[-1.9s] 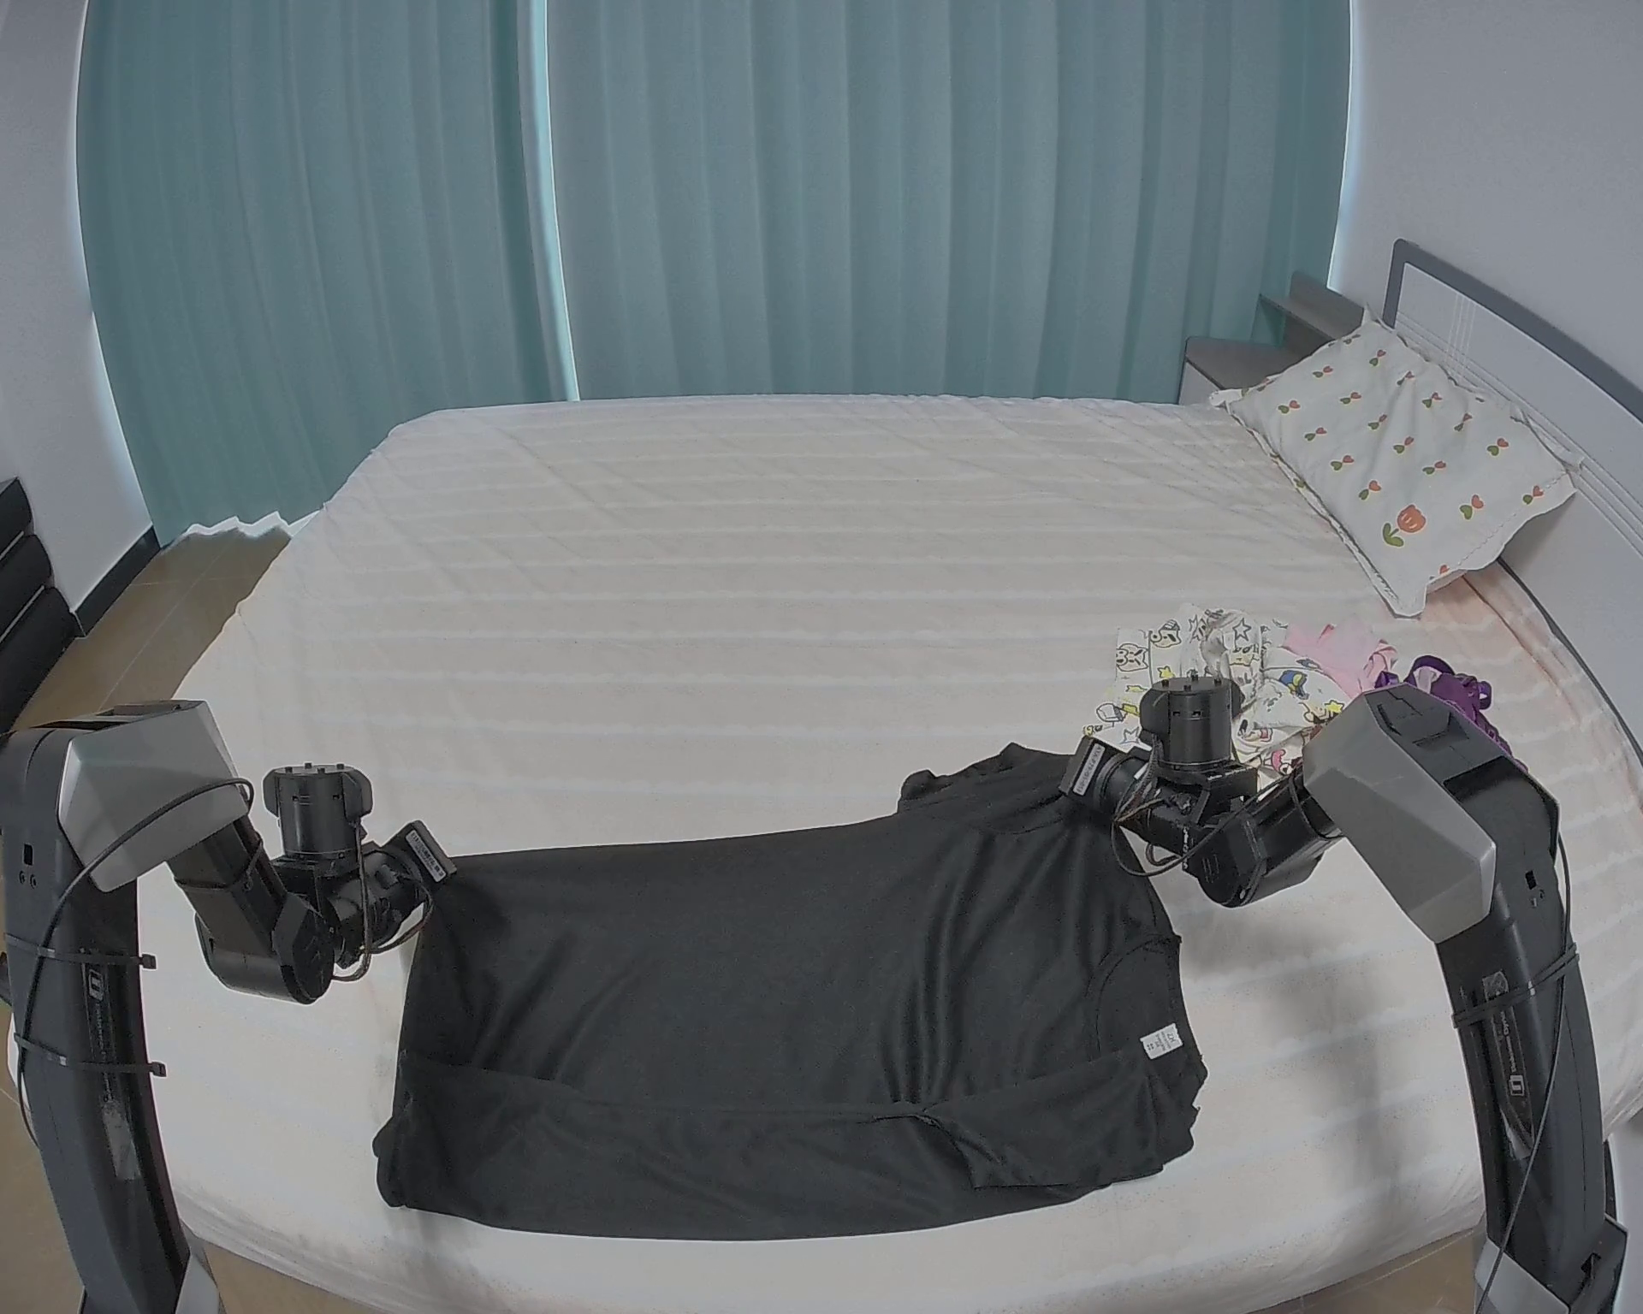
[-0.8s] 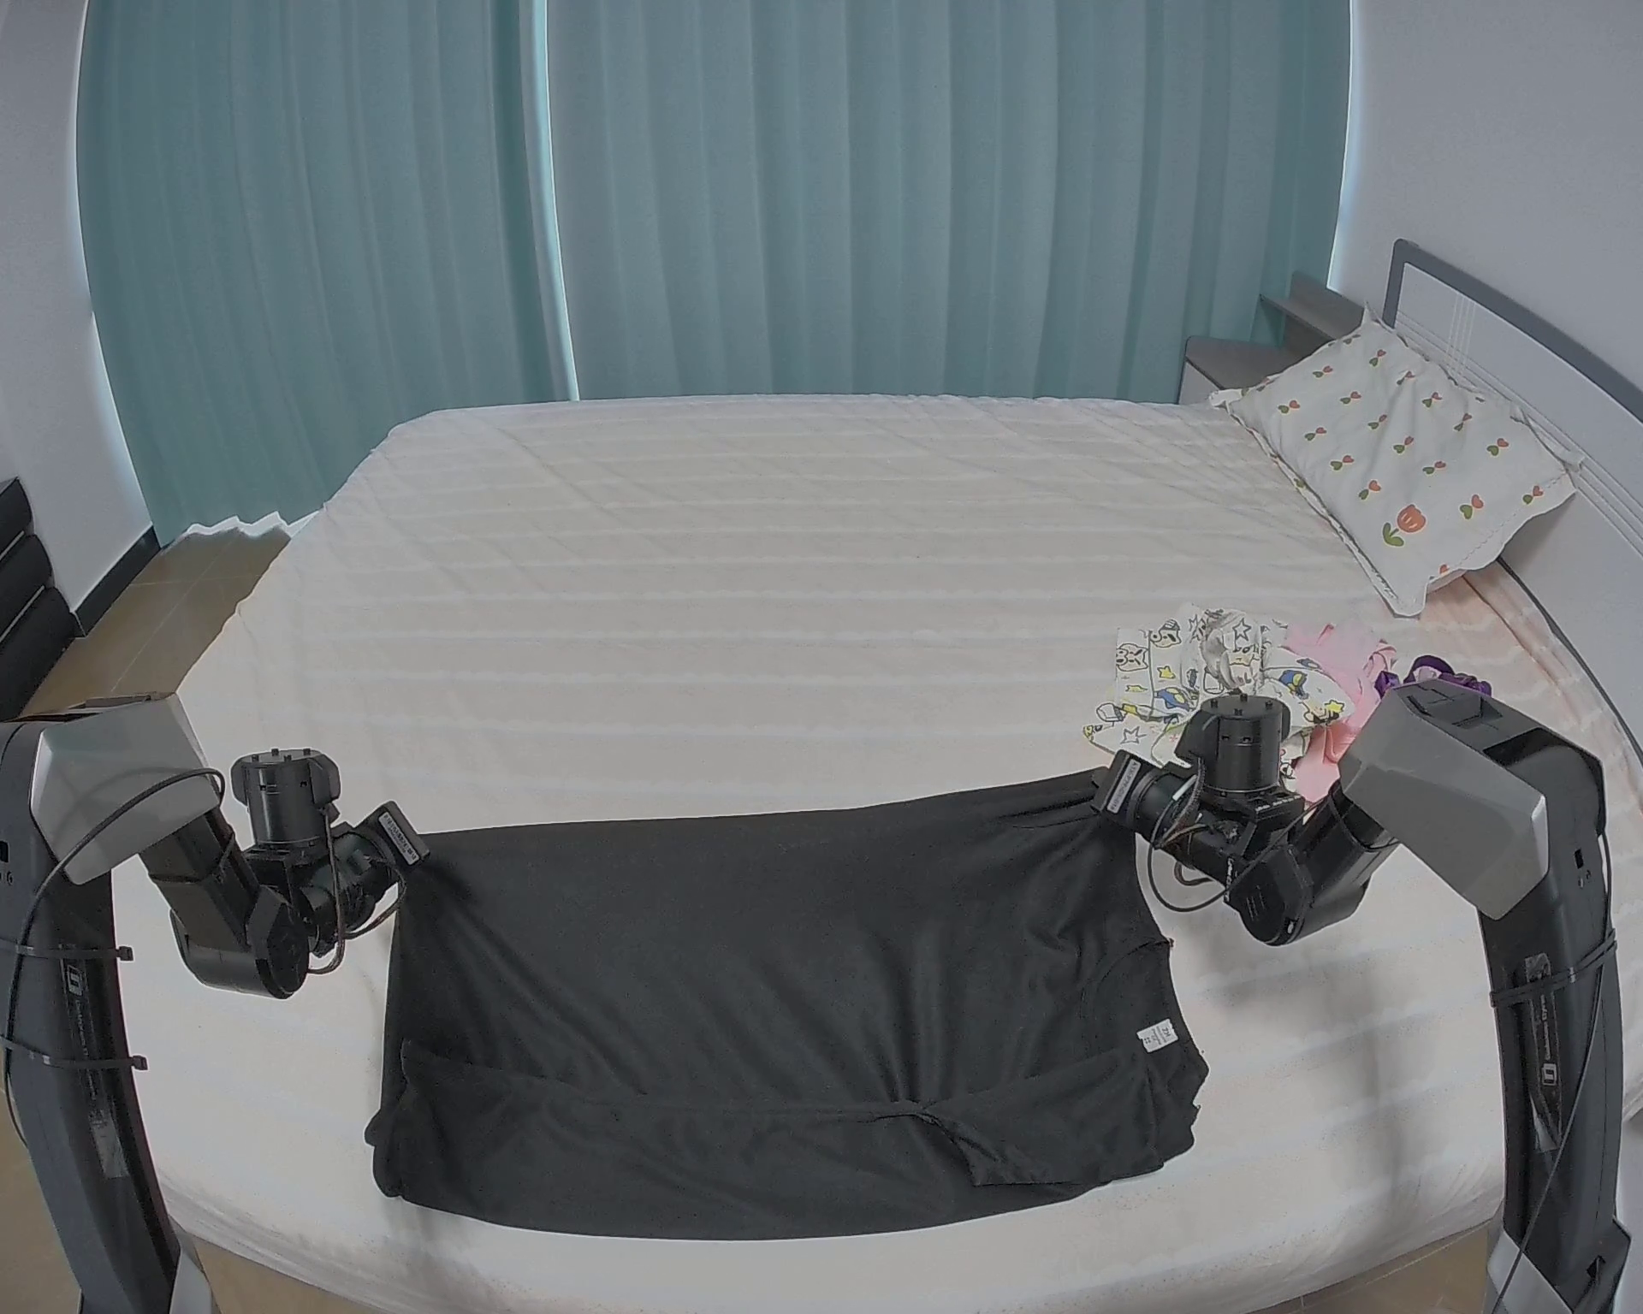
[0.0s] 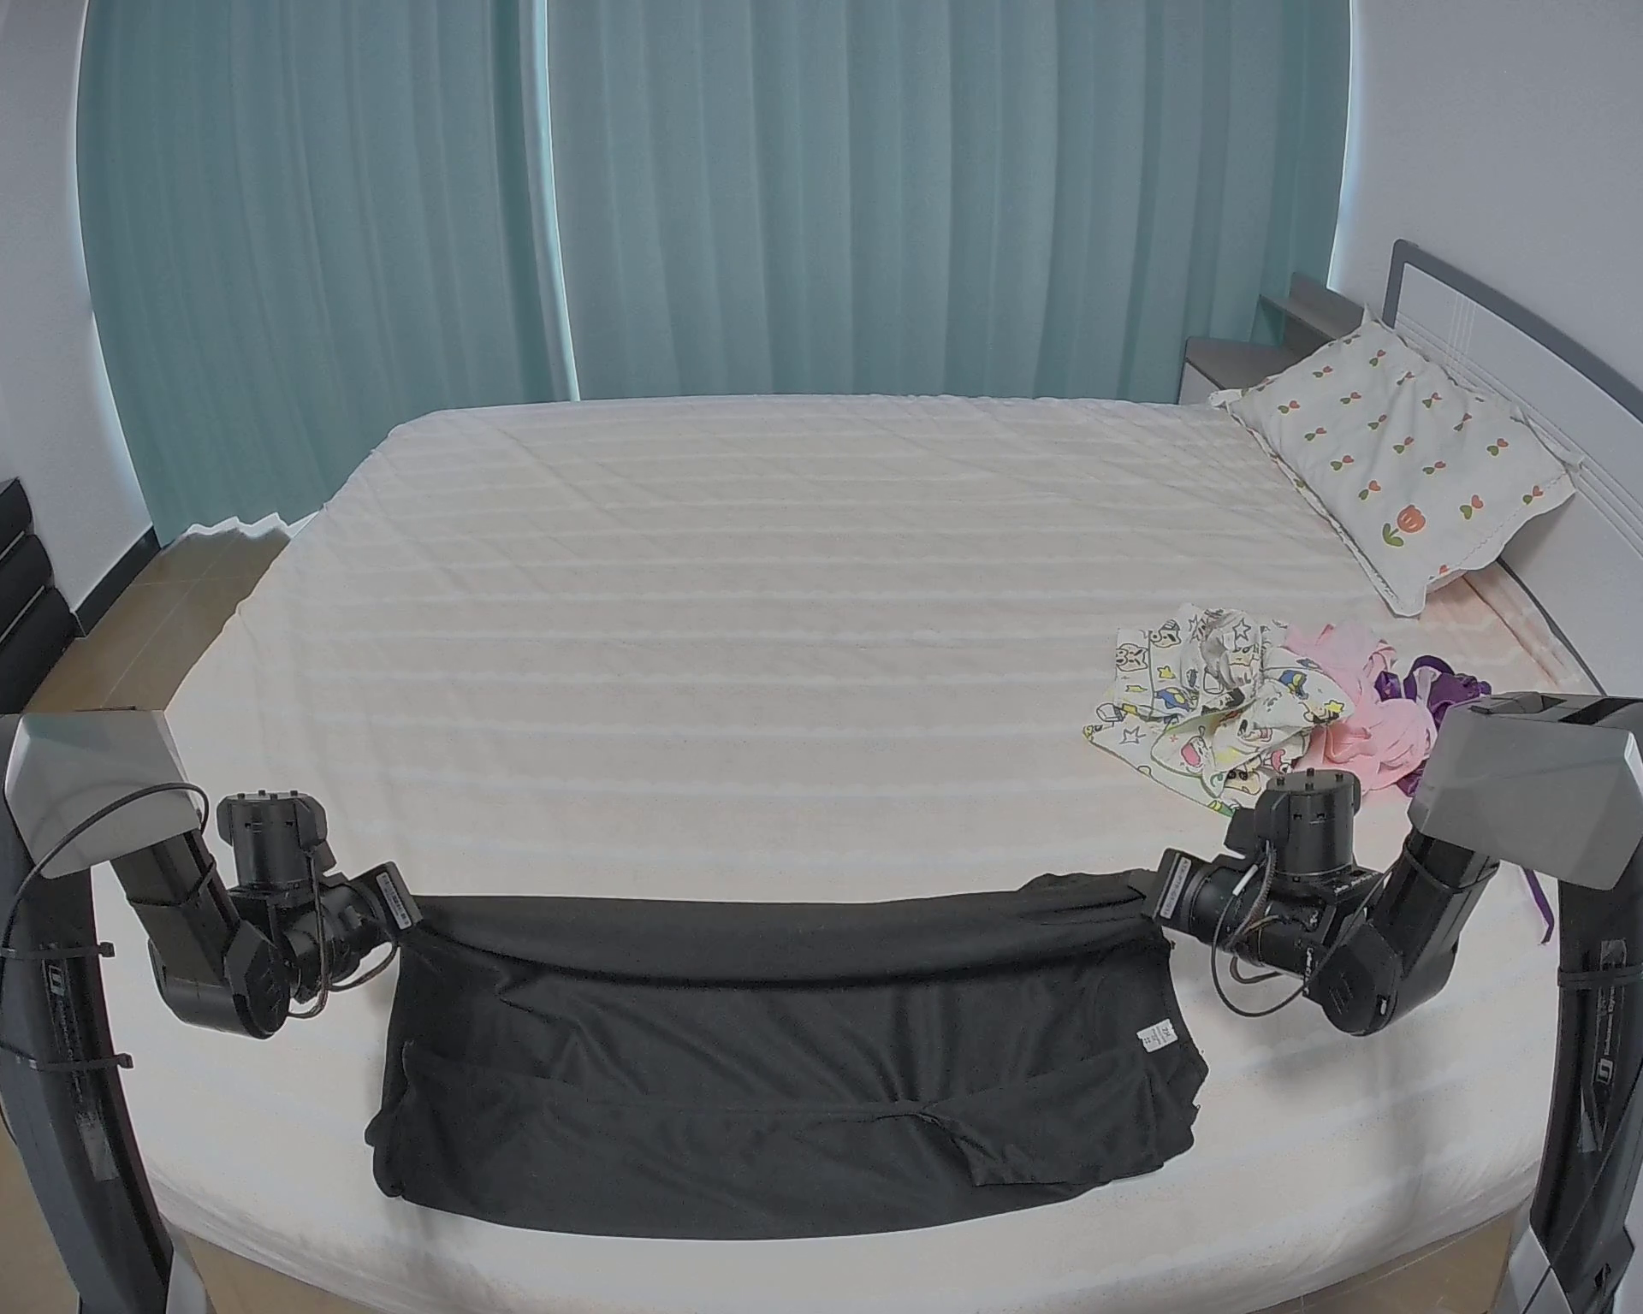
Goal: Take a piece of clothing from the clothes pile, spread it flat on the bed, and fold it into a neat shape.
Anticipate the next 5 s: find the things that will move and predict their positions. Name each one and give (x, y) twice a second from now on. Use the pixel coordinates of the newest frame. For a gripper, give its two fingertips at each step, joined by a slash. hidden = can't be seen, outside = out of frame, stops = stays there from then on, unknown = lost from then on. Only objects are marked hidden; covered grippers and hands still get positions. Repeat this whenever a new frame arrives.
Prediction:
black T-shirt: (780, 1057) (783, 1086) stops
robot's left gripper: (392, 897)/(398, 895) (398, 991)/(403, 990) (357, 1037)/(451, 1019) (333, 1028)/(407, 977) (374, 992)/(422, 907) (391, 1005)/(440, 920) stops
robot's right gripper: (1142, 873)/(1147, 875) (1146, 975)/(1151, 975) (1105, 992)/(1191, 1003) (1108, 933)/(1189, 965) (1066, 973)/(1142, 1000) (1067, 1003)/(1146, 1021) (1101, 1011)/(1121, 1016) (1130, 1020)/(1134, 1021) (1106, 1025)/(1163, 1037) (1079, 972)/(1148, 1000) (1116, 1018)/(1120, 1019)

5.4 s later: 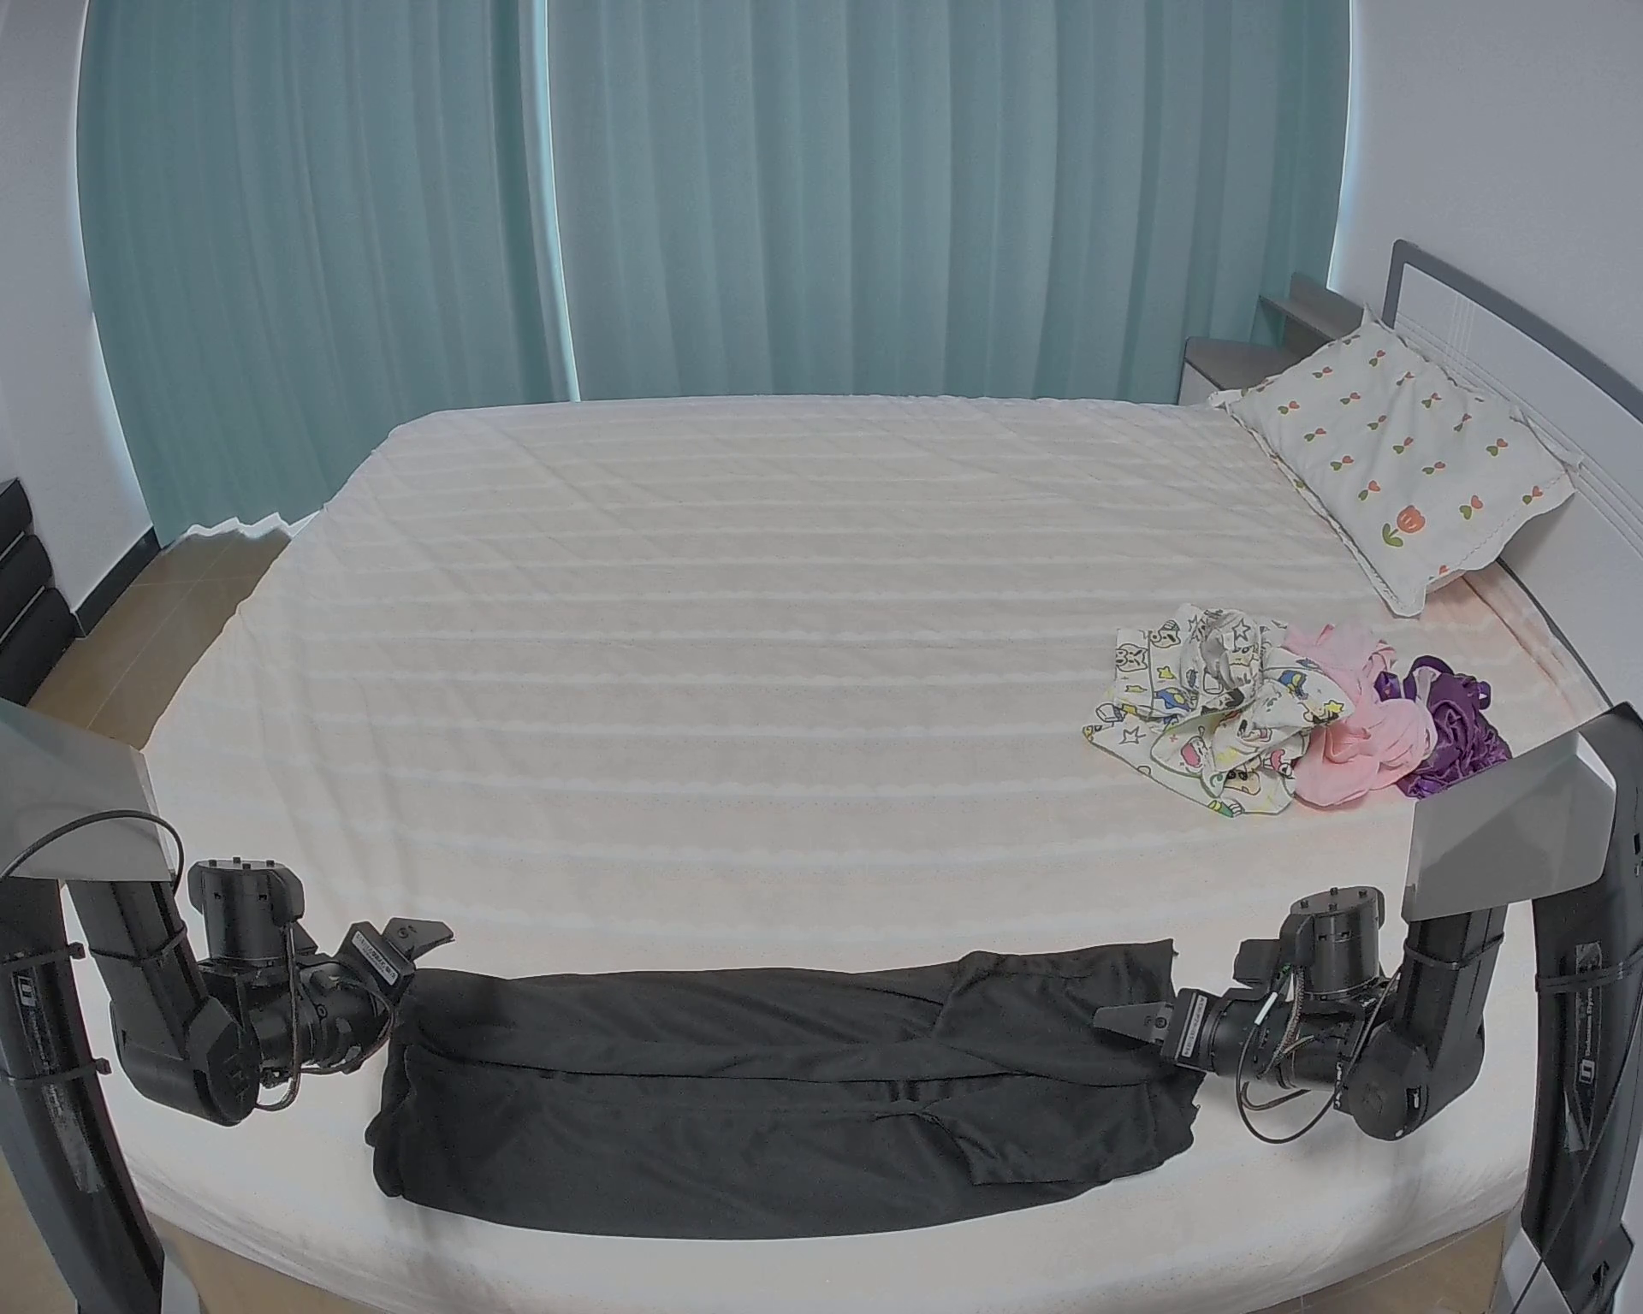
black T-shirt: (783, 1093) (783, 1093) (783, 1093) (786, 1055) (786, 1029) stops
robot's left gripper: (395, 1016)/(446, 934) (381, 1033)/(448, 966) (370, 1113)/(459, 1083) (371, 1110)/(461, 1079) (373, 1091)/(461, 1062) (400, 1110)/(405, 1108) (357, 1119)/(434, 1091) (329, 1011)/(407, 960) (385, 970)/(462, 916) (422, 981)/(427, 977) (408, 1002)/(423, 994)
robot's right gripper: (1102, 1012)/(1159, 1030) (1125, 957)/(1189, 996) (1125, 963)/(1189, 1002) (1123, 967)/(1187, 1006) (1121, 970)/(1185, 1008) (1120, 971)/(1185, 1010) (1120, 972)/(1185, 1011) (1115, 975)/(1180, 1012) stops

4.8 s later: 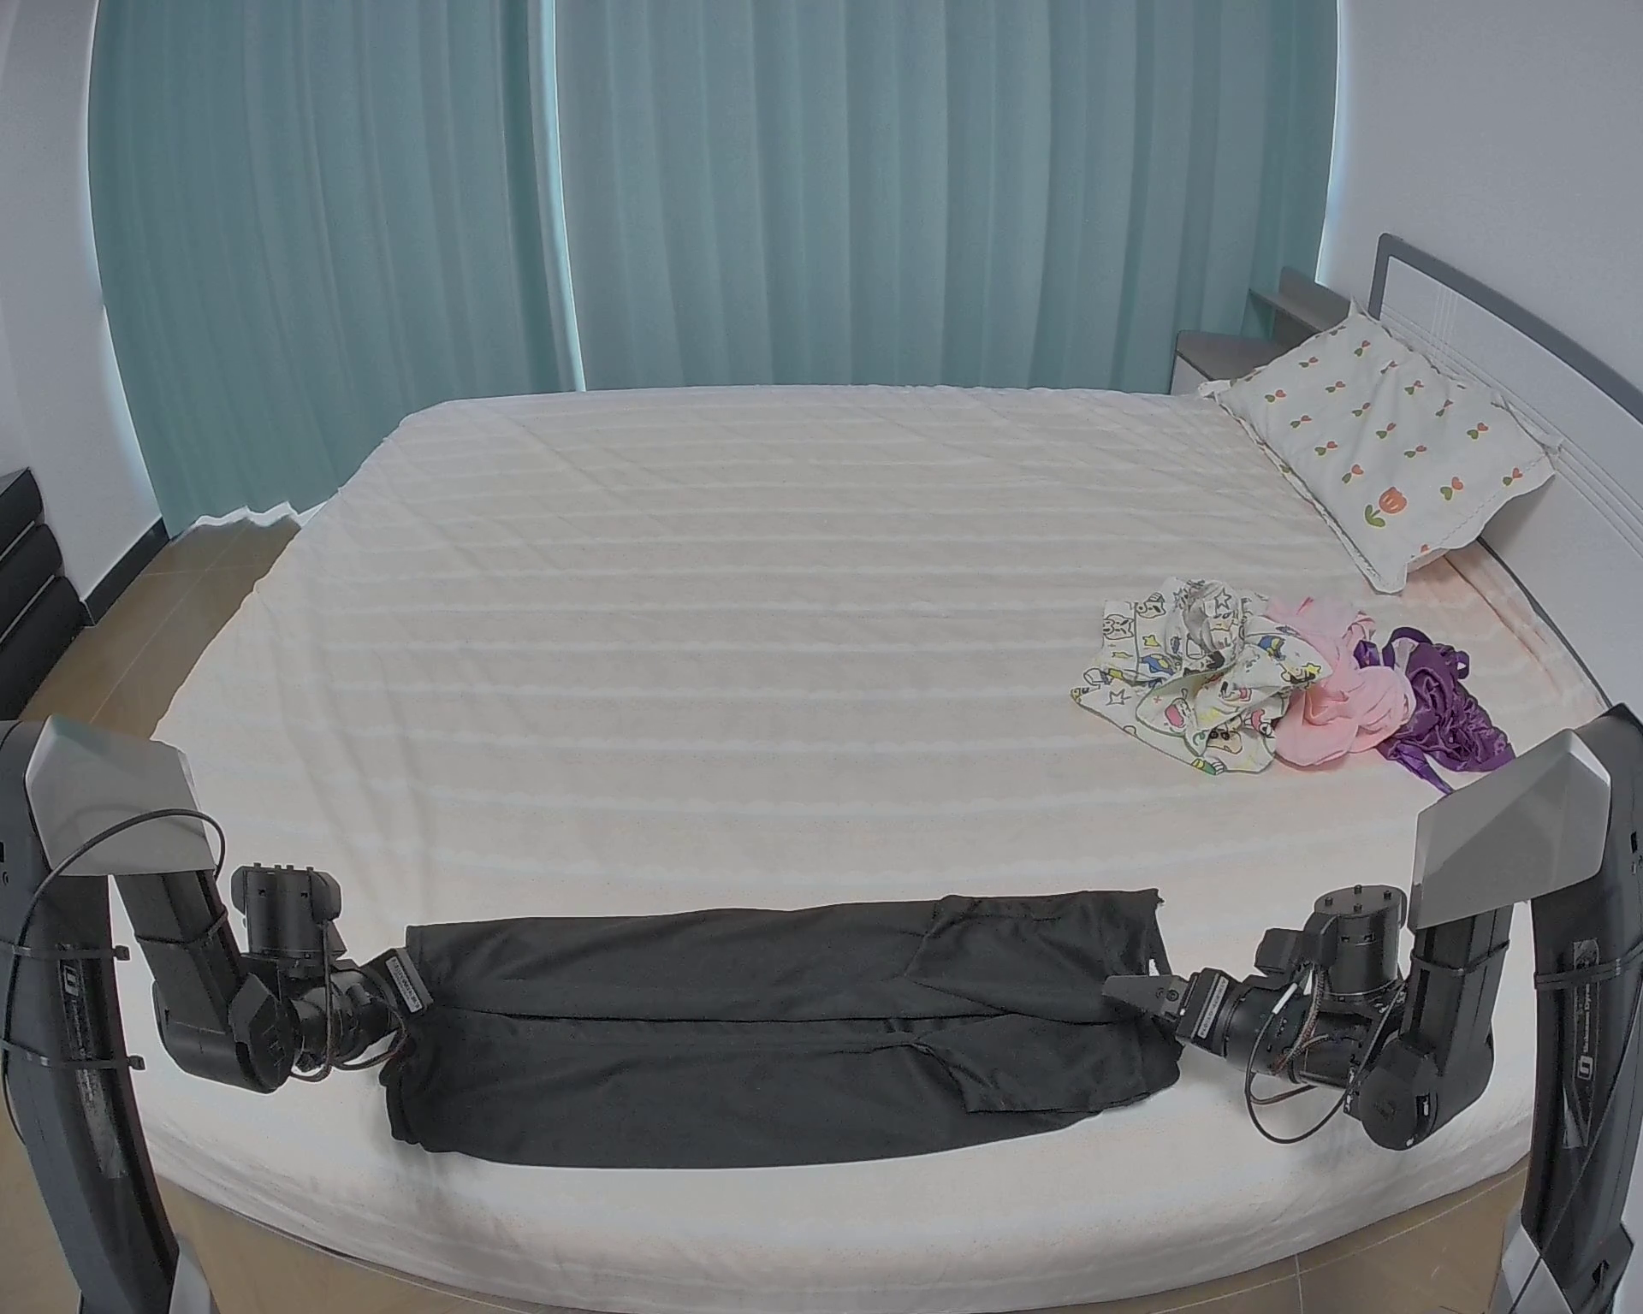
robot's left gripper: (411, 996)/(417, 993) (364, 1004)/(442, 956) (366, 949)/(440, 893) (422, 915)/(433, 905) (401, 878)/(404, 874) (399, 884)/(402, 880) (400, 884)/(403, 880) (400, 885)/(403, 881) (401, 886)/(404, 882) (405, 889)/(410, 883) (383, 927)/(441, 856)
robot's right gripper: (1111, 982)/(1176, 1017) (1110, 983)/(1175, 1019) (1110, 983)/(1176, 1018) (1110, 977)/(1175, 1013) (1079, 949)/(1144, 990) (1100, 935)/(1169, 979) (1080, 972)/(1155, 1013) (1115, 994)/(1120, 997) (1137, 1004)/(1143, 1006) (1137, 1018)/(1149, 1022) (1104, 923)/(1178, 966)

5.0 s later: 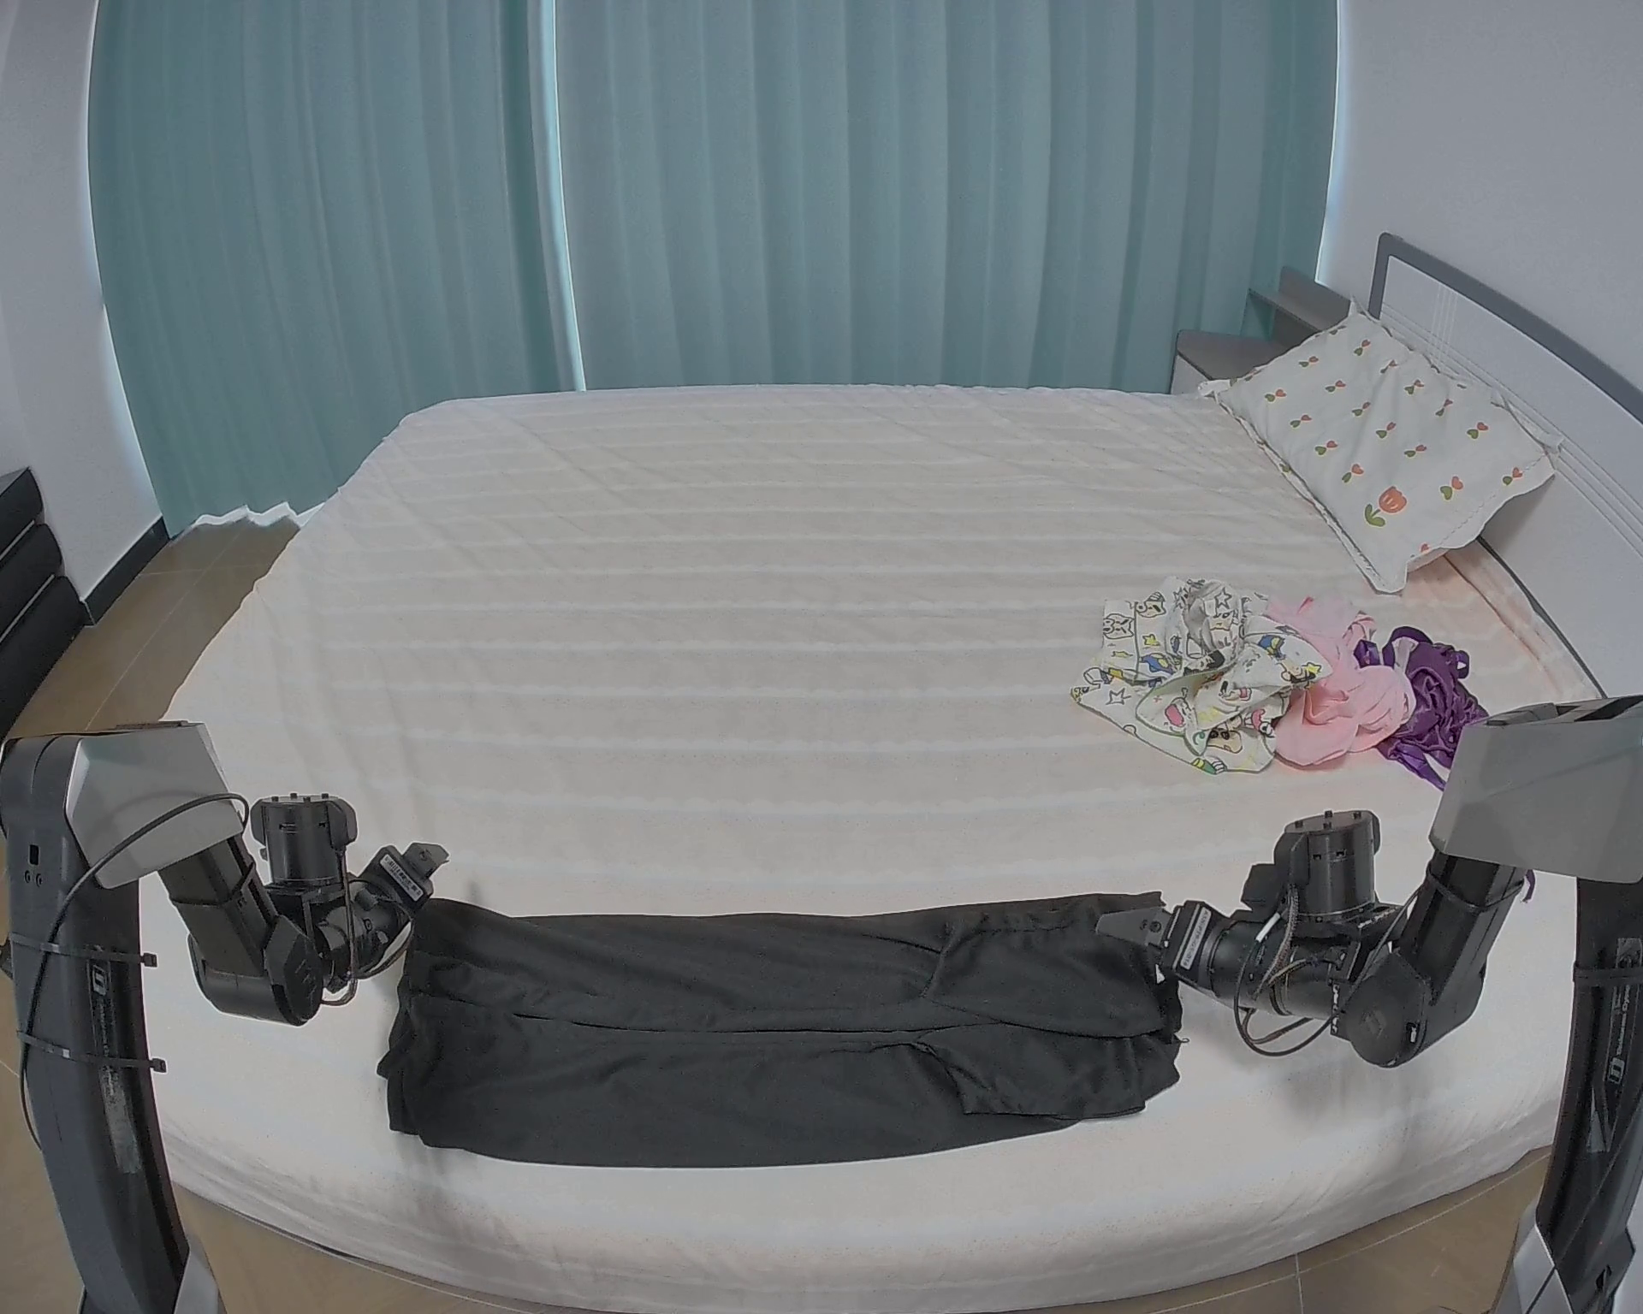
robot's left gripper: (383, 927)/(441, 856) (382, 928)/(440, 858) (382, 930)/(440, 859) (383, 930)/(440, 859) (382, 930)/(439, 859) (382, 943)/(440, 872) (389, 930)/(448, 860) (402, 930)/(462, 864) (421, 903)/(425, 899) (407, 896)/(411, 893) (407, 908)/(425, 890)
robot's right gripper: (1104, 923)/(1178, 966) (1058, 913)/(1137, 952) (1089, 929)/(1093, 931) (1084, 915)/(1120, 936) (1101, 873)/(1176, 924) (1091, 863)/(1166, 913) (1127, 888)/(1131, 891) (1144, 875)/(1148, 878) (1146, 876)/(1150, 880) (1156, 857)/(1160, 861) (1140, 850)/(1168, 881)

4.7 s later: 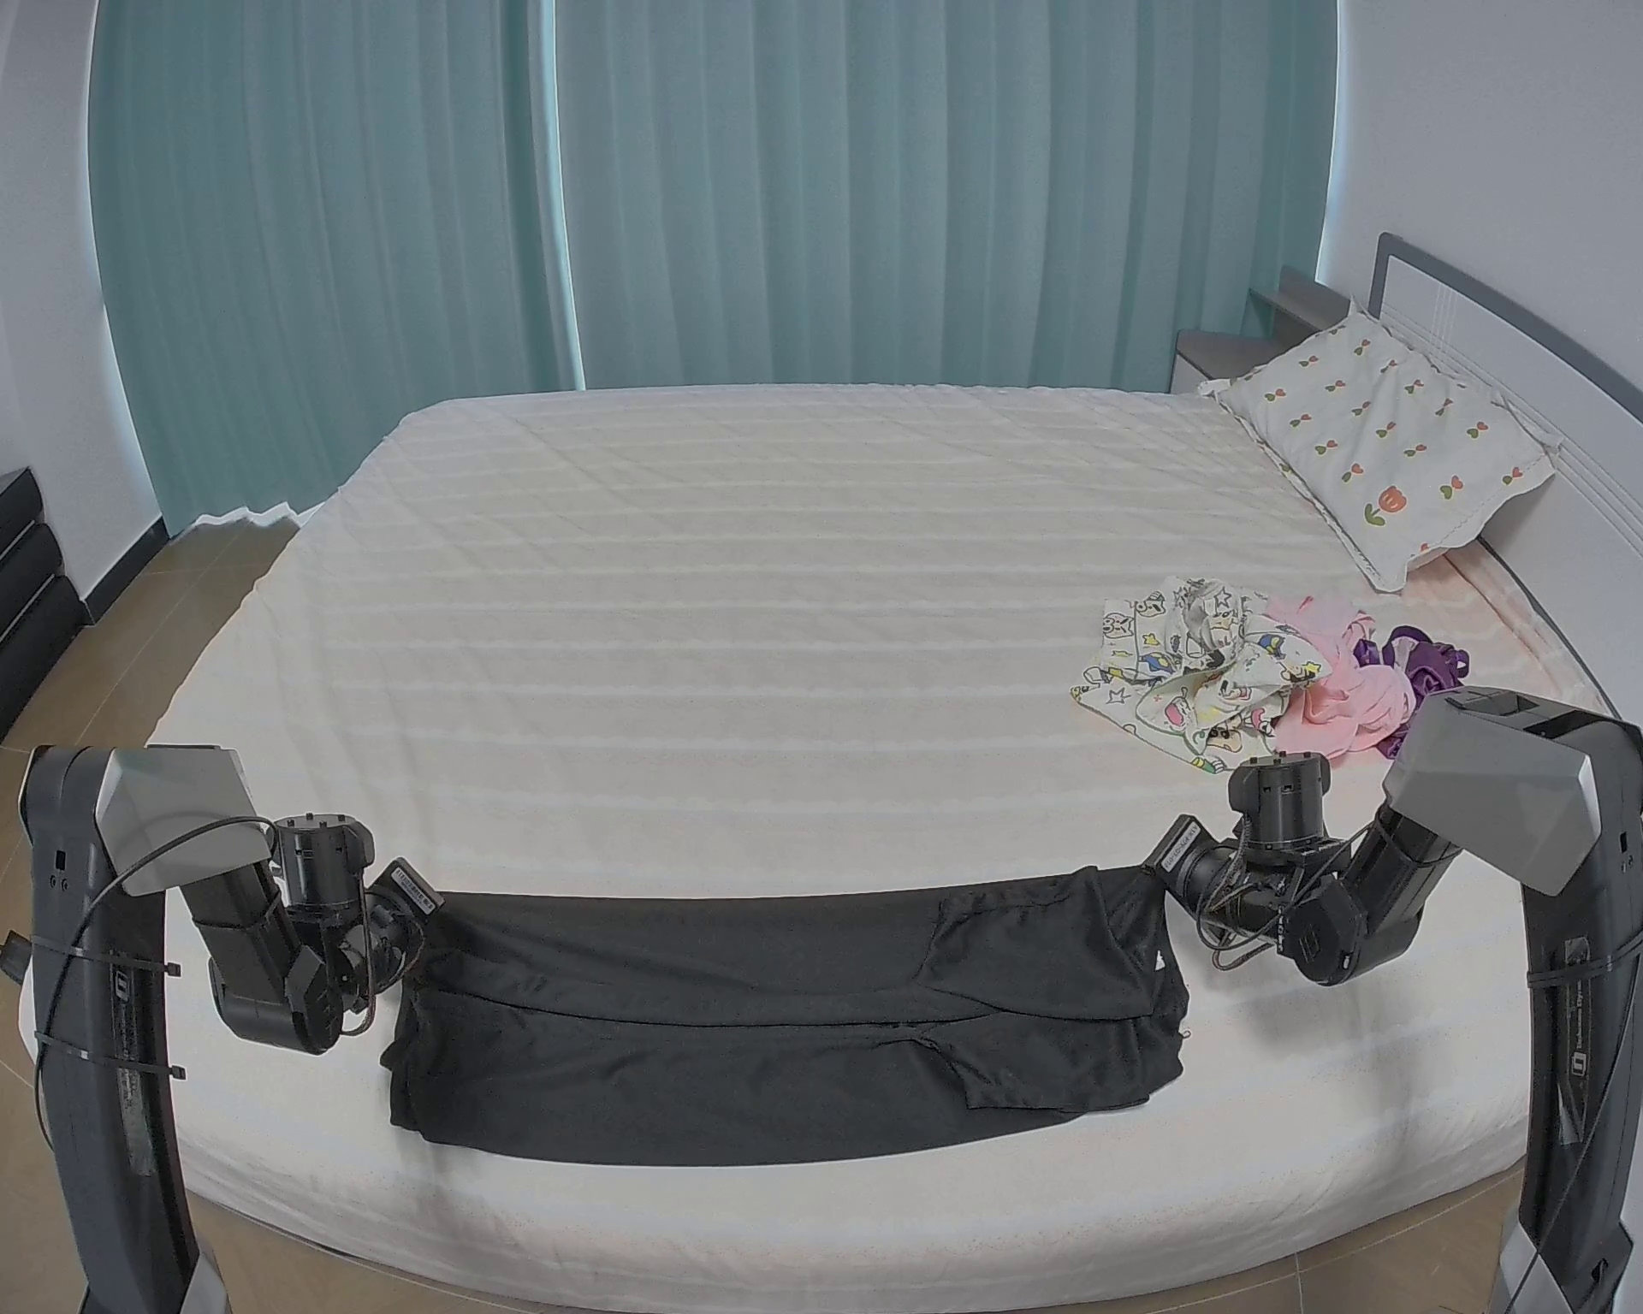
black T-shirt: (780, 1019) (780, 1024) (780, 1024) (780, 1024) (780, 1024) (780, 1024) (776, 1023) (757, 1021) (737, 1018) (719, 1016) (707, 1016)
robot's left gripper: (409, 899)/(412, 895) (388, 928)/(446, 867) (377, 916)/(438, 848) (378, 958)/(464, 927) (396, 990)/(484, 969) (415, 997)/(501, 980) (448, 987)/(455, 986) (394, 969)/(401, 967) (311, 936)/(317, 933) (396, 925)/(403, 922) (506, 947)/(516, 945)
robot's right gripper: (1156, 861)/(1159, 865) (1126, 829)/(1187, 896) (1171, 860)/(1234, 932) (1188, 890)/(1243, 968) (1185, 925)/(1241, 1000) (1183, 929)/(1239, 1003) (1184, 929)/(1239, 1003) (1184, 929)/(1238, 1004) (1182, 927)/(1236, 1002) (1173, 928)/(1223, 1009) (1161, 925)/(1202, 1010)

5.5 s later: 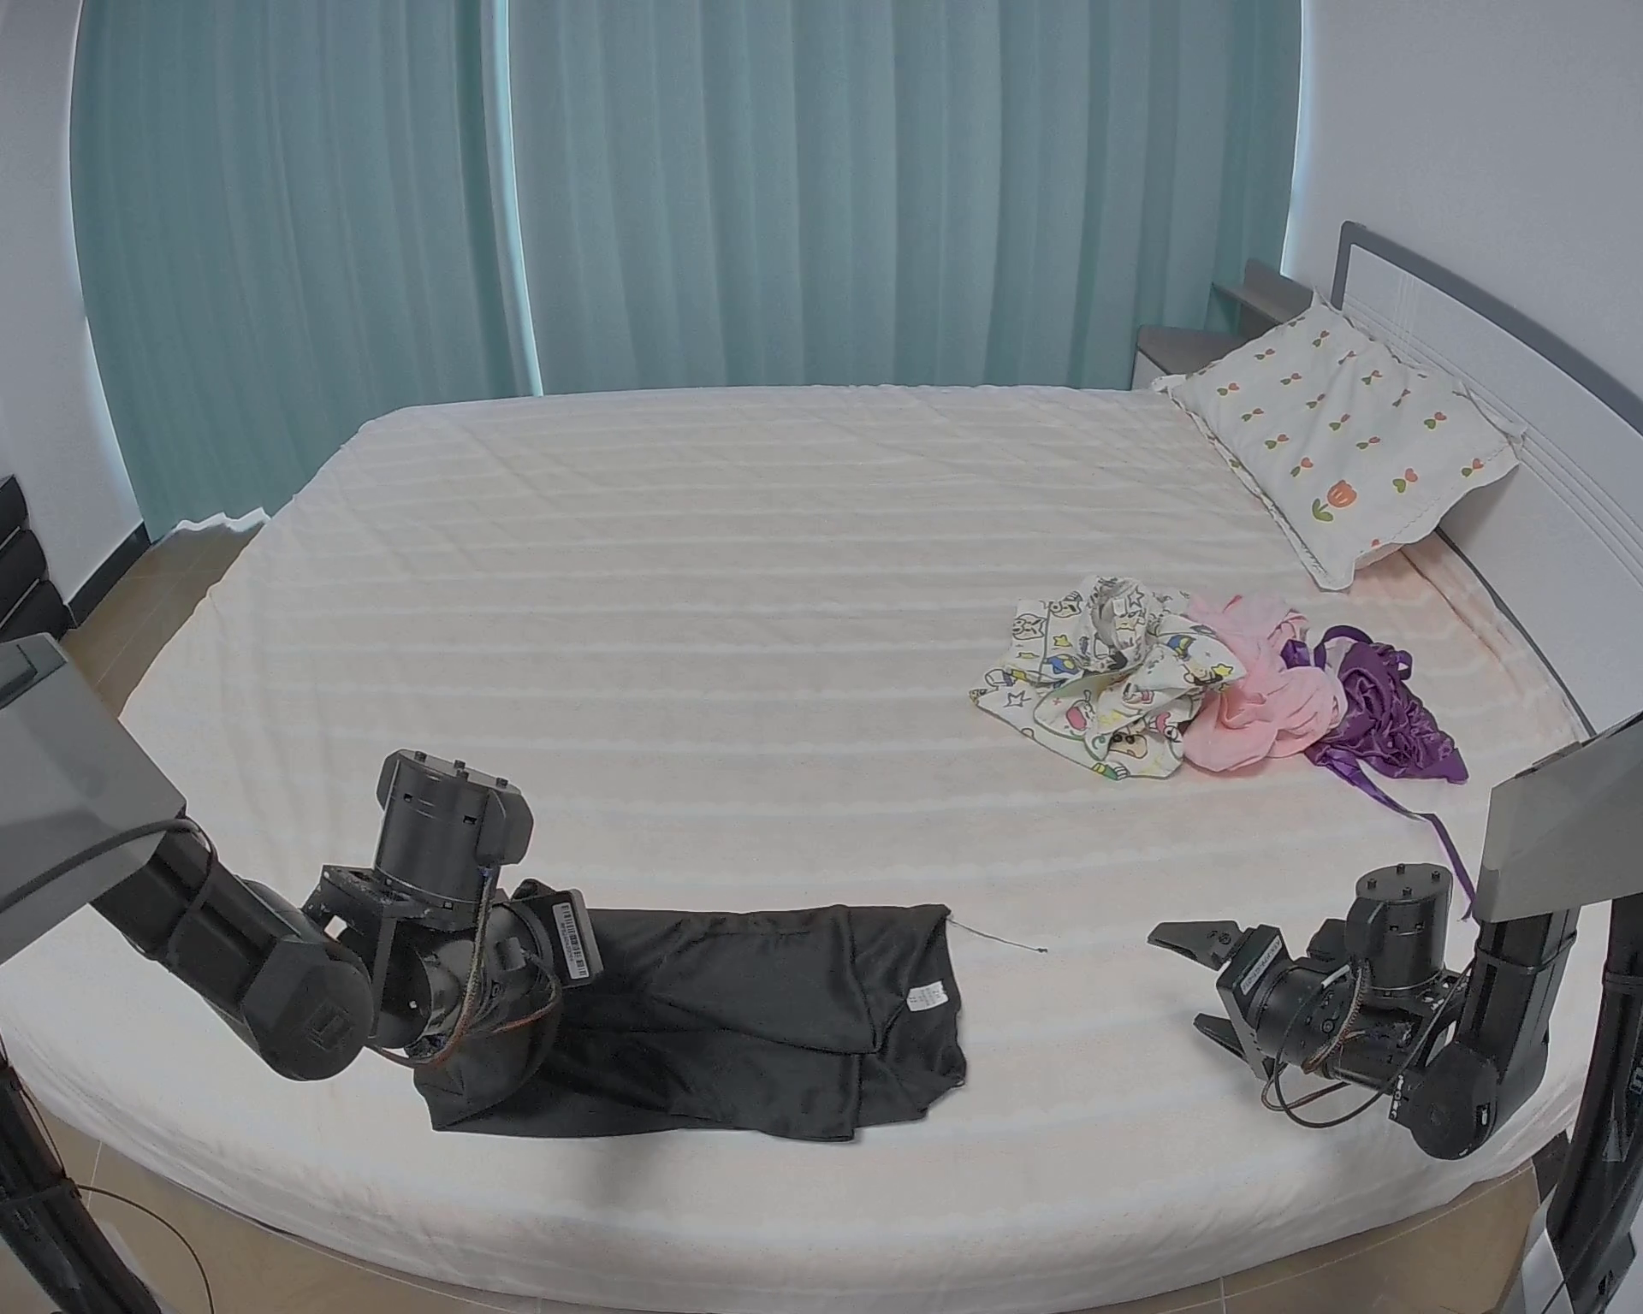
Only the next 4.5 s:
black T-shirt: (696, 1016) (616, 1016) (585, 1029) (583, 1029) (583, 1028) (583, 1027) (583, 1026) (587, 1026) (590, 1020) (595, 1004)
robot's left gripper: (552, 934)/(562, 932) (609, 942)/(619, 941) (650, 953)/(672, 949) (622, 954)/(750, 917) (638, 928)/(767, 885) (661, 930)/(794, 889) (682, 931)/(816, 890) (698, 933)/(834, 893) (678, 947)/(811, 904) (583, 1018)/(698, 953)

